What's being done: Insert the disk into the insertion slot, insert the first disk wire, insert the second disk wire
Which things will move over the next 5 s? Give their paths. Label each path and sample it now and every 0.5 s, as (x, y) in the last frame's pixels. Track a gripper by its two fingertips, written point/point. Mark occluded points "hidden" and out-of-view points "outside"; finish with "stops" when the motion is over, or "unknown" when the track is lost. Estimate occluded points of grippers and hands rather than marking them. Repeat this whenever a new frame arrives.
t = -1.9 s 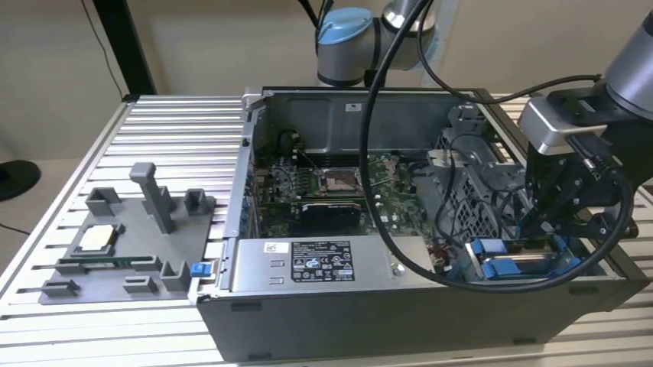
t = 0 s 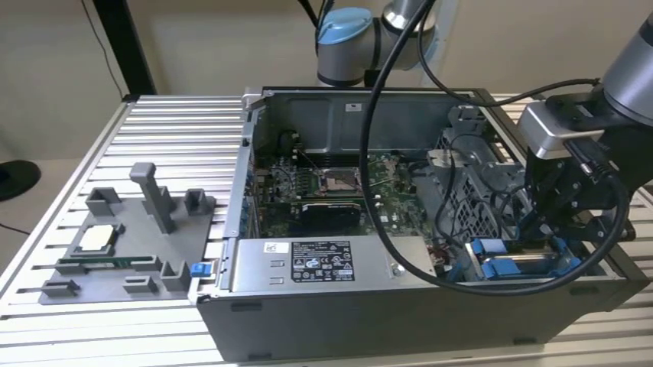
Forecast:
gripper: (530, 230)/(530, 230) (530, 231)/(530, 231) (529, 232)/(529, 232) (528, 234)/(528, 234) (525, 238)/(525, 238) (512, 203)/(550, 265) (514, 201)/(553, 263) (522, 188)/(564, 251) (531, 174)/(576, 238) (535, 167)/(583, 231) (535, 167)/(583, 231)

